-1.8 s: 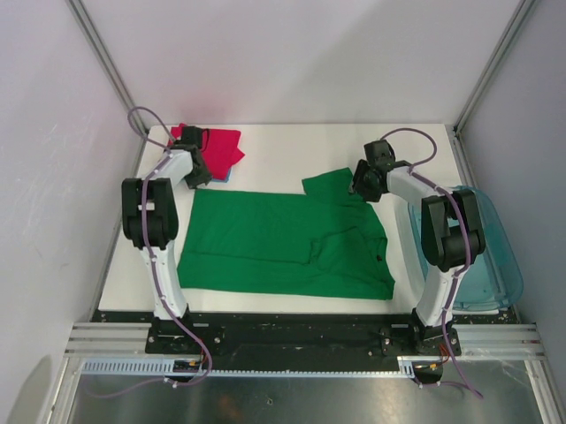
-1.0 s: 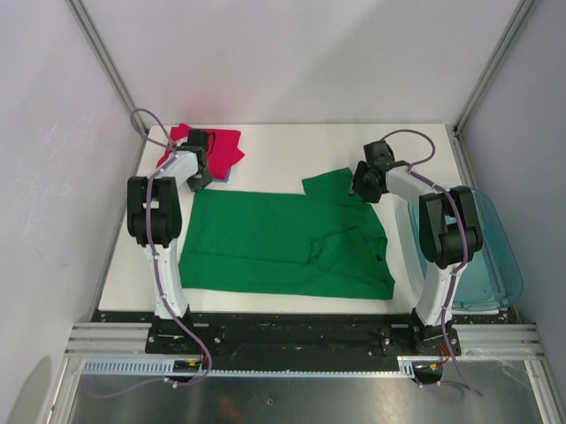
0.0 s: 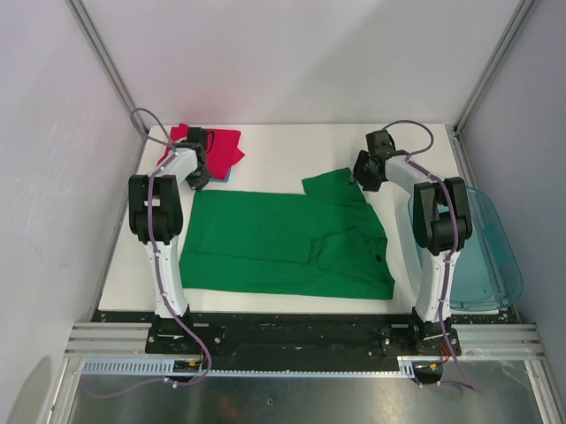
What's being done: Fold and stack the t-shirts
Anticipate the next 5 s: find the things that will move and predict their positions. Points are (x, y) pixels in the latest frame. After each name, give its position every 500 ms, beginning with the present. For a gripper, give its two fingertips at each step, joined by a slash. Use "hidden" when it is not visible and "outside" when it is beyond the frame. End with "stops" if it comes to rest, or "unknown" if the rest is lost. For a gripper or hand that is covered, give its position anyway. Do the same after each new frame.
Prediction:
green t-shirt: (288, 241) (288, 241) (288, 241) (287, 231) (286, 228) (285, 230) (284, 239) (284, 241) stops
robot's left gripper: (198, 189)/(198, 189) (198, 189)/(198, 189) (199, 188)/(199, 188) (198, 176)/(198, 176) (197, 173)/(197, 173) (198, 189)/(198, 189) (190, 201)/(190, 201) (189, 199)/(189, 199) (189, 215)/(189, 215) (185, 209)/(185, 209) (186, 219)/(186, 219)
robot's right gripper: (352, 184)/(364, 189) (350, 171)/(360, 174) (350, 175)/(350, 175) (354, 163)/(354, 163) (359, 176)/(359, 176) (358, 175)/(358, 175) (359, 204)/(359, 204) (362, 207)/(362, 207) (363, 229)/(363, 229) (369, 226)/(369, 226) (369, 232)/(369, 232)

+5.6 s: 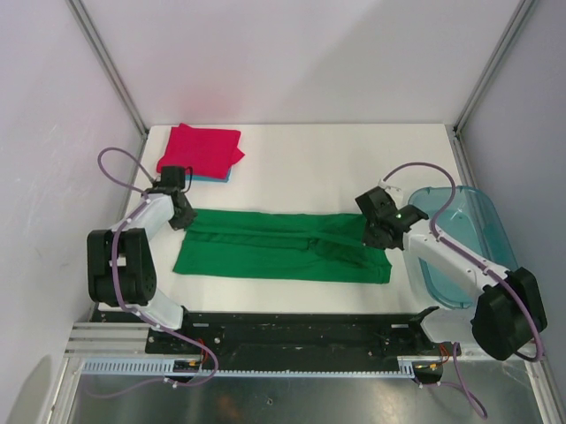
robot's left gripper: (186, 225)/(186, 225) (186, 229)/(186, 229) (185, 231)/(185, 231) (182, 232)/(192, 226) (184, 229)/(194, 223) (185, 227)/(193, 222) (186, 227)/(193, 223) (186, 227)/(194, 223) (186, 227)/(194, 223) (188, 217)/(195, 213) (191, 208)/(196, 205)
robot's right gripper: (371, 243)/(371, 243) (369, 249)/(369, 249) (368, 254)/(368, 254) (352, 236)/(364, 238) (327, 221)/(337, 222) (326, 227)/(331, 227) (322, 236)/(322, 236) (310, 253)/(310, 253) (309, 258)/(314, 258) (343, 218)/(353, 221) (366, 209)/(374, 212)

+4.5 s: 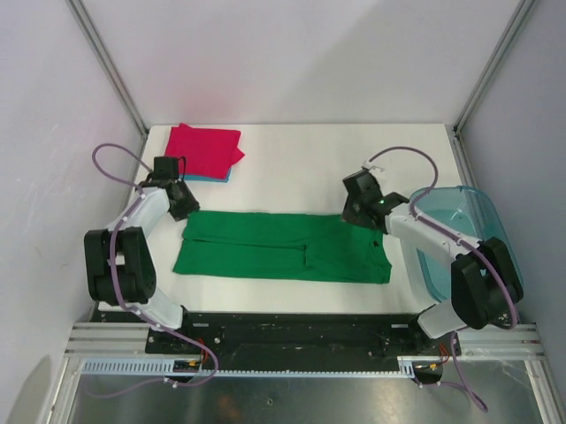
robot's left gripper: (188, 216)/(195, 211) (191, 209)/(196, 205) (189, 212)/(195, 208) (192, 210)/(192, 210) (188, 210)/(188, 210) (188, 210)/(188, 210) (186, 210)/(186, 210) (181, 210)/(189, 205) (177, 200)/(189, 191) (189, 211)/(201, 205) (191, 211)/(202, 204)
robot's right gripper: (346, 217)/(355, 220) (366, 209)/(375, 212) (372, 208)/(380, 211) (373, 208)/(382, 213) (369, 206)/(379, 211) (372, 214)/(373, 214) (378, 210)/(378, 210) (376, 202)/(380, 204) (370, 208)/(383, 215) (360, 258)/(376, 270) (359, 258)/(371, 271)

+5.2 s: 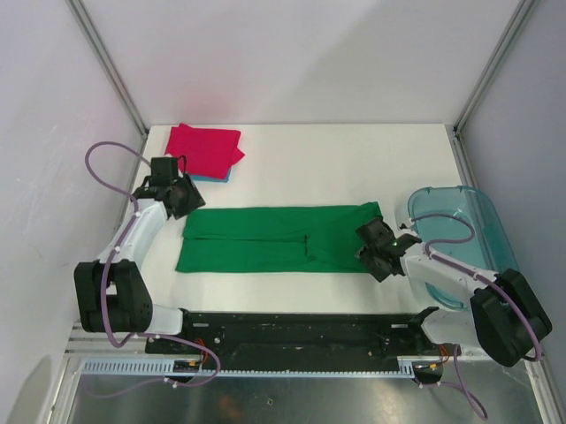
green t-shirt: (285, 239) (285, 239) (282, 233) (282, 225) (287, 215) (293, 205) (298, 203) (304, 204) (308, 208) stops
robot's left gripper: (191, 210)/(202, 203) (193, 211)/(204, 204) (193, 211)/(204, 204) (213, 226)/(224, 222) (234, 244)/(245, 242) (248, 273)/(259, 274) (250, 282)/(258, 284) (265, 285)/(265, 285) (298, 291)/(298, 291) (291, 269)/(303, 272) (262, 266)/(262, 266)
robot's right gripper: (361, 259)/(372, 271) (363, 261)/(375, 274) (368, 259)/(373, 264) (367, 202)/(370, 205) (359, 162)/(363, 164) (360, 162)/(364, 164) (360, 162)/(364, 164) (364, 159)/(369, 162) (366, 150)/(379, 156) (366, 165)/(382, 174) (332, 258)/(340, 262)

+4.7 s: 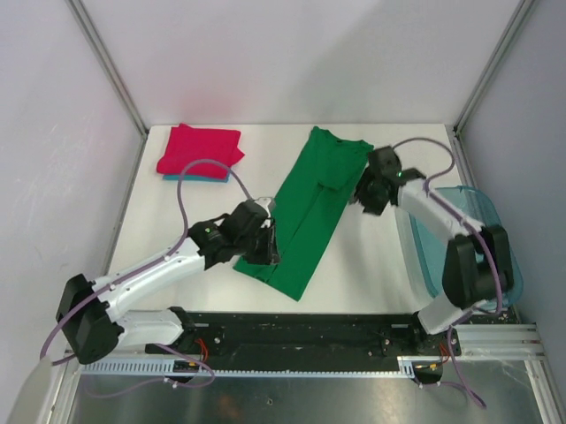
green t-shirt: (309, 209) (309, 209) (309, 209) (310, 209) (311, 210) (318, 213) (322, 214) (323, 214) (324, 215) (322, 219) (321, 219)
robot's left gripper: (275, 260)/(280, 260) (258, 270)/(258, 270) (261, 273)/(261, 273) (261, 276)/(264, 276) (259, 272)/(262, 271) (254, 275)/(260, 274) (261, 282)/(268, 281) (268, 285)/(274, 285) (275, 290)/(278, 289) (278, 295)/(278, 295) (279, 300)/(279, 300)
robot's right gripper: (351, 203)/(363, 210) (321, 274)/(329, 277) (309, 279)/(317, 282) (300, 292)/(307, 295) (299, 298)/(299, 298) (335, 300)/(335, 300) (340, 300)/(340, 300) (345, 301)/(346, 302) (346, 301)/(348, 302) (348, 304)/(348, 304) (349, 304)/(349, 304)

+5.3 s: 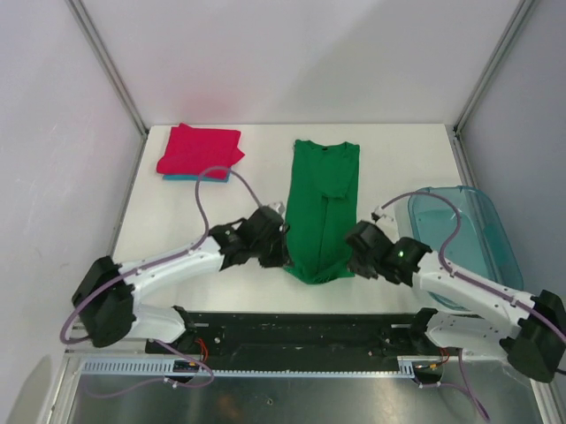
green t-shirt: (323, 210) (322, 203) (323, 197) (323, 195) stops
robot's left gripper: (291, 263)/(291, 263) (302, 223)/(302, 223) (299, 200)/(299, 200) (296, 200)/(296, 200) (295, 197)/(295, 197) (291, 189)/(295, 188) (302, 200)/(302, 200) (293, 196)/(293, 196) (293, 196)/(293, 196) (293, 196)/(293, 196) (287, 197)/(290, 196)
robot's right gripper: (350, 267)/(350, 267) (352, 225)/(352, 225) (352, 207)/(352, 207) (354, 205)/(354, 205) (355, 200)/(355, 200) (354, 189)/(357, 190) (336, 201)/(336, 201) (342, 197)/(342, 197) (353, 195)/(353, 195) (355, 194)/(355, 194) (357, 188)/(360, 189)

